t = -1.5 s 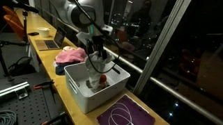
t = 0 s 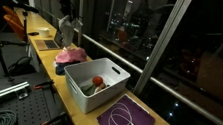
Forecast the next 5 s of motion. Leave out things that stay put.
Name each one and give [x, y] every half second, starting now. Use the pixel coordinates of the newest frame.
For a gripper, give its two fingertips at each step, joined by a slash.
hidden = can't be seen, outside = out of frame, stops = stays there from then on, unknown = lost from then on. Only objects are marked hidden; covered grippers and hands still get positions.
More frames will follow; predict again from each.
light grey cloth: [68, 31] [69, 38] [70, 45] [71, 51] stops
red plush vegetable with green leaves: [92, 85] [92, 85] [92, 85] [92, 85] [92, 85] [92, 85] [92, 85] [92, 85] [92, 86] [95, 81] [99, 60]
gripper: [72, 23]/[70, 22] [81, 27]/[75, 26] [93, 37]/[86, 35] [103, 51]/[95, 48] [104, 64]/[97, 59] [102, 74]/[96, 69] [105, 78]/[98, 73] [103, 83]/[97, 77] [101, 83]/[98, 80] [103, 77]/[102, 76] [106, 55]/[105, 54]

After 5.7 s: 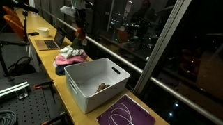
red plush vegetable with green leaves: [79, 39] [81, 50] [89, 60] [91, 62] hidden hidden hidden hidden hidden hidden hidden
brown plush toy: [102, 89] [102, 89] [102, 89] [102, 89] [102, 89] [103, 90] [104, 91] [104, 92] [103, 93] [102, 93] [96, 82]
gripper: [84, 34]/[83, 34] [84, 38]/[80, 36] [91, 45]/[84, 41] [98, 57]/[91, 52] [101, 72]/[93, 66] [102, 87]/[93, 80] [99, 96]/[90, 89] [104, 100]/[95, 94] [103, 100]/[99, 97] [102, 99]/[101, 98] [101, 86]/[100, 85]

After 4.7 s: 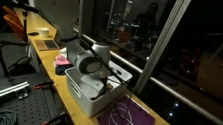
brown plush toy: [102, 93] [93, 77] [84, 61] [76, 48] [74, 39] hidden hidden hidden hidden hidden hidden
gripper: [102, 96]/[100, 96] [102, 81]/[100, 80] [94, 62]/[93, 62] [76, 43]/[75, 43] [75, 39]/[74, 38] [80, 42]/[75, 42] [82, 45]/[73, 43] [77, 43]/[67, 42] [76, 40]/[67, 39] [74, 46]/[65, 44] [75, 57]/[66, 54]

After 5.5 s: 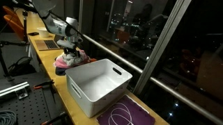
light grey cloth: [73, 58] [77, 59] [82, 57] [90, 55] [99, 53] [107, 51] [96, 76] [92, 85] stops
peach cloth: hidden [70, 58] [71, 57] [73, 57] [74, 57] stops
pink cloth: [71, 61] [75, 62] [76, 61] [77, 61] stops
dark navy cloth: [67, 70] [70, 71] stops
gripper: [74, 60]/[69, 58] [75, 61]/[74, 60] [78, 58]/[78, 58] [89, 42]/[89, 42] [109, 43]/[109, 43] [101, 51]/[101, 51] [98, 54]/[94, 52] [97, 50]/[88, 45] [89, 42]/[79, 38] [87, 45]/[78, 42] [79, 54]/[71, 50]

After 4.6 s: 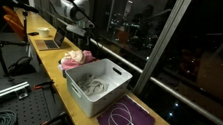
peach cloth: [76, 57] [75, 57] [74, 58] [74, 59] [78, 53] [84, 46] [96, 43] [108, 47] [102, 63] [97, 82] [96, 86]
pink cloth: [78, 61] [78, 61] [77, 61] [77, 61] [81, 61] [85, 61] [87, 60] stops
gripper: [86, 47]/[77, 44] [79, 56]/[70, 52] [77, 60]/[71, 57] [75, 61]/[74, 60] [77, 57]/[76, 57] [82, 42]/[81, 41] [97, 25]/[95, 25] [111, 29]/[109, 29] [104, 36]/[103, 36] [104, 38]/[97, 36] [92, 35]/[81, 32]

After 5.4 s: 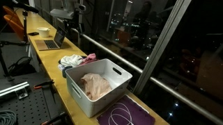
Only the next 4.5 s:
white cloth: [71, 61] [71, 61] [71, 61] [71, 61] [71, 61] [71, 61] [72, 61] [71, 57] [70, 52] [74, 46]
dark navy cloth: [71, 70] [71, 70] [71, 70] [71, 70] [71, 70] [71, 70] [72, 70] [73, 68] [74, 66] [75, 62]
gripper: [81, 38]/[71, 36] [76, 48]/[66, 46] [71, 56]/[62, 54] [78, 58]/[69, 56] [81, 63]/[72, 61] [80, 64]/[75, 63] [79, 64]/[78, 64] [75, 60]/[75, 60] [73, 50]/[73, 50] [79, 41]/[79, 41]

